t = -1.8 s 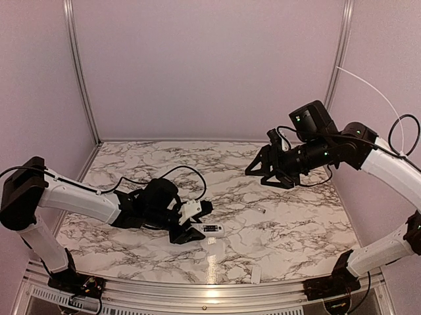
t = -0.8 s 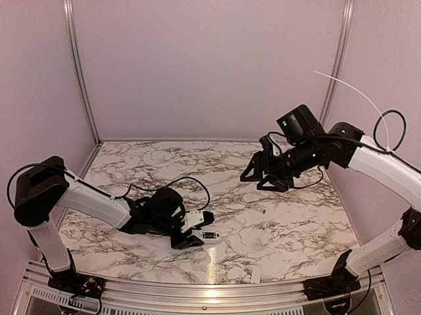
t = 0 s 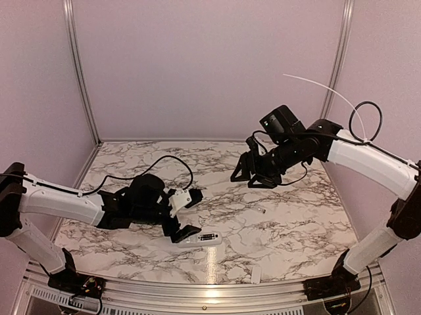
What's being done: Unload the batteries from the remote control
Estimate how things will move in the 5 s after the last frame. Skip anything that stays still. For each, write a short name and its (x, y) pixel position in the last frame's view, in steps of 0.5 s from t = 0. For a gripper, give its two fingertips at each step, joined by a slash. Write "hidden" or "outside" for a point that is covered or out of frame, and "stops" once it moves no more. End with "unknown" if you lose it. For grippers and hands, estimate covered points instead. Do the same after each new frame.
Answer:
clear-handled screwdriver: (250, 205) (250, 205) (250, 205) (250, 205) (250, 205) (250, 206) (250, 207) (250, 207) (250, 206) (241, 193) (232, 184)
robot's left gripper: (190, 205)/(200, 231) (151, 169)/(176, 184) (134, 173)/(160, 180) (135, 178)/(160, 186) (142, 181)/(167, 188) (153, 183)/(178, 190) (159, 184)/(183, 190) (159, 184)/(184, 190) (160, 184)/(184, 192) (155, 169)/(179, 182) (160, 158)/(179, 185)
robot's right gripper: (232, 179)/(248, 185) (225, 164)/(241, 169) (229, 170)/(251, 169) (236, 184)/(257, 175) (244, 209)/(261, 199) (247, 213)/(259, 206) (251, 215)/(259, 210) (253, 216)/(260, 212) (255, 217)/(258, 215) (248, 203)/(251, 202) (238, 195)/(240, 195)

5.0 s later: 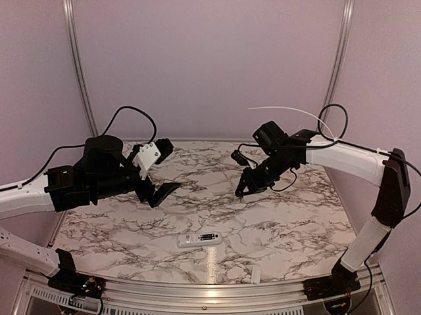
clear-handled screwdriver: (232, 184) (223, 178) (218, 176) (213, 175) (212, 177) (211, 182) (209, 182) (205, 178) (210, 168) (216, 164) (217, 166)
robot's left gripper: (161, 157)/(179, 185) (171, 151)/(182, 184) (189, 162)/(193, 190) (204, 167)/(206, 191) (206, 162)/(207, 185) (205, 166)/(205, 186) (196, 181)/(196, 182) (192, 179)/(192, 181) (192, 171)/(193, 173) (195, 171)/(196, 173) (197, 173)/(198, 175)
robot's right gripper: (237, 195)/(239, 194) (228, 190)/(230, 190) (225, 189)/(227, 189) (218, 187)/(220, 188) (217, 192)/(219, 192) (217, 196)/(218, 197) (218, 190)/(220, 191) (210, 180)/(222, 185) (211, 162)/(221, 169) (207, 160)/(214, 164) (207, 168)/(212, 170)

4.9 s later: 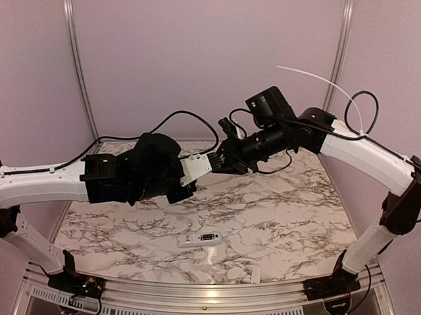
clear-handled screwdriver: (217, 166) (217, 166) (213, 169) (217, 166) (213, 170) (211, 171) (212, 171) (214, 172) (211, 182) (215, 181) (217, 183)
robot's left gripper: (197, 173)/(198, 175) (198, 174)/(198, 176) (177, 161)/(190, 192) (152, 161)/(164, 190) (176, 169)/(183, 192) (202, 170)/(206, 186) (214, 172)/(215, 176) (217, 172)/(218, 176) (214, 183)/(214, 187) (215, 188)/(216, 192) (215, 188)/(216, 192)
robot's right gripper: (207, 168)/(212, 170) (209, 167)/(211, 168) (211, 167)/(213, 167) (220, 160)/(222, 161) (215, 168)/(217, 169) (214, 168)/(215, 169) (214, 169)/(216, 171) (210, 166)/(220, 175) (213, 172)/(218, 176) (218, 179)/(221, 181) (219, 183)/(222, 184)

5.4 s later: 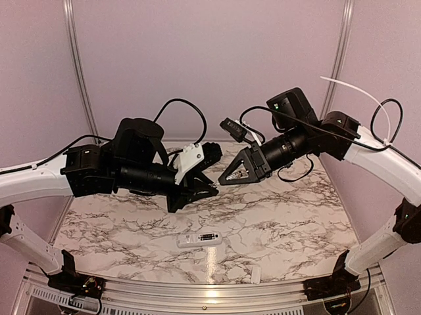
white remote control: (199, 240) (199, 240) (199, 240) (199, 240) (199, 240) (199, 240) (199, 240) (200, 240) (199, 237) (197, 228) (198, 226)
clear-handled screwdriver: (218, 182) (218, 184) (223, 182) (229, 193) (234, 204) (236, 210) (235, 212) (235, 212) (235, 212) (231, 212) (228, 209)
robot's left gripper: (216, 188)/(216, 192) (200, 176)/(209, 209) (166, 175)/(177, 212) (172, 207)/(178, 240) (177, 223)/(182, 249) (182, 225)/(186, 249) (183, 230)/(186, 251) (184, 236)/(186, 249) (184, 235)/(186, 248) (182, 225)/(185, 238) (183, 223)/(186, 236)
robot's right gripper: (220, 182)/(221, 182) (223, 182)/(224, 182) (227, 180)/(228, 181) (234, 193)/(237, 193) (238, 205)/(241, 205) (237, 206)/(240, 206) (236, 209)/(239, 209) (236, 209)/(239, 209) (236, 209)/(239, 209) (231, 211)/(233, 211) (228, 207)/(230, 207)

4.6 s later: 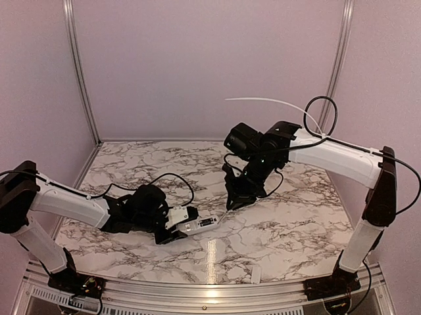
white remote control: (197, 226) (199, 225) (200, 222) (201, 219) (203, 218) (202, 219) (200, 218) (199, 217) (198, 222) (198, 230) (200, 236)
clear-handled screwdriver: (228, 211) (229, 208) (231, 206) (231, 203) (230, 200) (229, 202) (228, 204) (228, 204) (228, 210) (230, 214) (230, 217)
robot's left gripper: (183, 223)/(186, 236) (182, 221)/(186, 234) (186, 216)/(191, 229) (185, 218)/(191, 231) (186, 217)/(191, 230) (185, 217)/(190, 230) (185, 217)/(190, 230) (184, 214)/(189, 227) (183, 219)/(188, 232) (184, 225)/(189, 238) (185, 235)/(190, 247)
robot's right gripper: (228, 208)/(231, 208) (228, 207)/(231, 207) (229, 205)/(232, 205) (231, 201)/(233, 201) (229, 199)/(232, 199) (228, 200)/(231, 200) (228, 203)/(231, 203) (227, 202)/(230, 202) (227, 208)/(229, 208) (229, 213)/(231, 213) (230, 216)/(233, 216)

